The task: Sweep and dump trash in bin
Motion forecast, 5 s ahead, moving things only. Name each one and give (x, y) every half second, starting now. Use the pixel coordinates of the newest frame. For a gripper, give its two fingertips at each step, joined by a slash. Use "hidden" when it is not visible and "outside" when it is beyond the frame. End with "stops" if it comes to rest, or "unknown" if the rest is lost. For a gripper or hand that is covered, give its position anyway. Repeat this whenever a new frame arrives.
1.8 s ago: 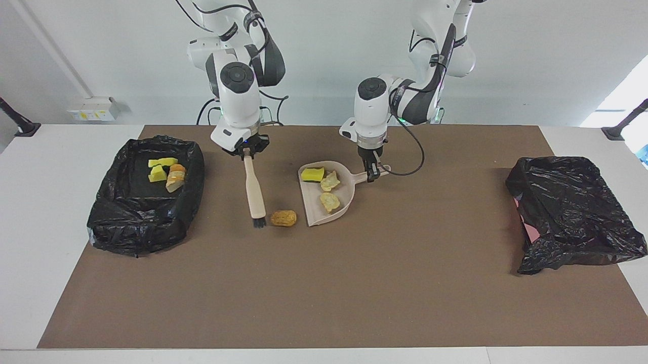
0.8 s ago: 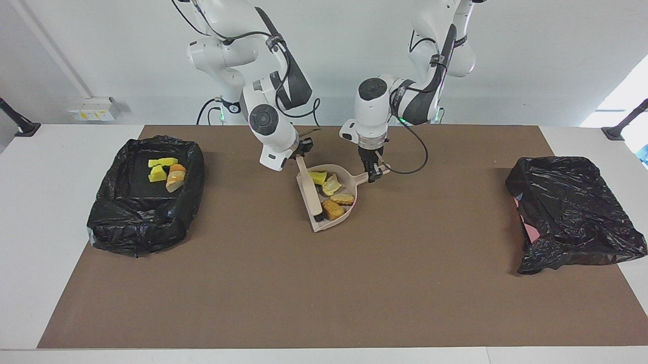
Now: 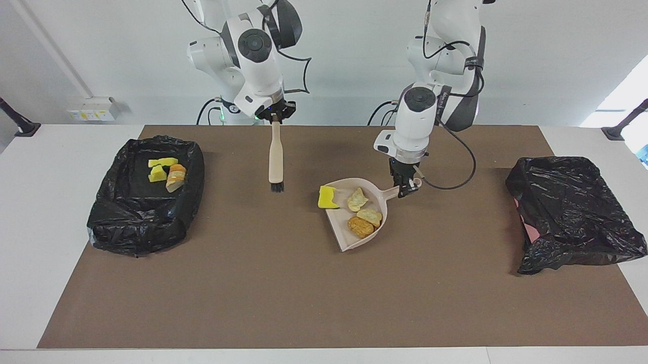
beige hand brush: (275, 156) (322, 147) (332, 152) stops
beige dustpan: (357, 210) (403, 212) (455, 205) (507, 191) (554, 191) (587, 188) (601, 181) (614, 173) (605, 173) (563, 189) (533, 203)
yellow and green sponge: (328, 197) (379, 195) (435, 186) (485, 173) (531, 175) (562, 175) (563, 174) (555, 179) (553, 180) hidden hidden
pale yellow food scrap: (356, 199) (404, 200) (455, 192) (506, 180) (552, 179) (583, 177) (587, 173) (580, 184) (567, 204) hidden hidden
pale bread piece: (370, 215) (420, 220) (471, 214) (523, 202) (572, 200) (606, 197) (609, 194) (586, 200) (555, 212) (555, 212) hidden
golden brown nugget: (360, 226) (412, 232) (465, 226) (519, 211) (566, 210) (596, 207) (592, 204) (574, 214) (560, 232) (560, 232) hidden
robot's left gripper: (406, 191)/(411, 198) (449, 192)/(454, 201) (496, 189)/(503, 197) (552, 175)/(560, 183) (612, 165)/(620, 173) outside outside outside outside (596, 139)/(608, 144) (536, 151)/(549, 154)
robot's right gripper: (281, 113)/(289, 113) (321, 116)/(328, 116) (329, 123)/(336, 123) (329, 126)/(336, 126) (322, 129)/(345, 129) (296, 151)/(324, 154) (253, 164)/(284, 168) (188, 151)/(222, 157) (139, 120)/(176, 125) (129, 109)/(166, 113) (132, 109)/(168, 113)

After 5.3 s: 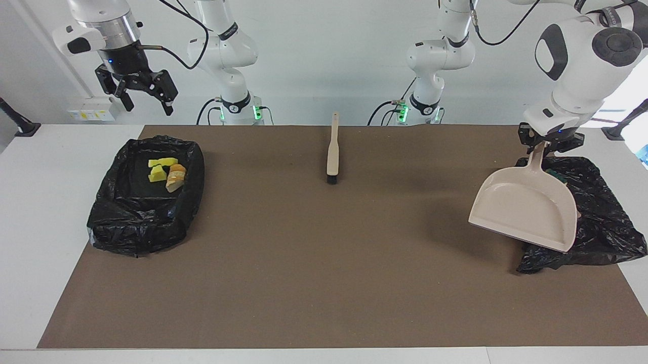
beige dustpan: (526, 205) (475, 204) (388, 200) (341, 216) (329, 226) (327, 230) stops
robot's left gripper: (496, 154)/(508, 156) (433, 154)/(444, 154) (381, 151)/(392, 152) (337, 173)/(347, 174) (329, 182)/(339, 183) (322, 190)/(336, 191) (337, 197)/(364, 197) (388, 207)/(417, 206) (440, 198)/(472, 201) (485, 186)/(517, 190) (496, 163)/(531, 166)

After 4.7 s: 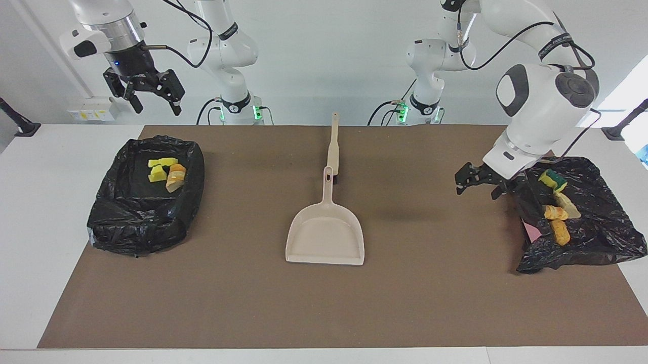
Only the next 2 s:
robot's left gripper: (494, 179)/(527, 182) (498, 151)/(533, 154) (502, 137)/(538, 140) (503, 133)/(538, 135) (507, 126)/(543, 128)

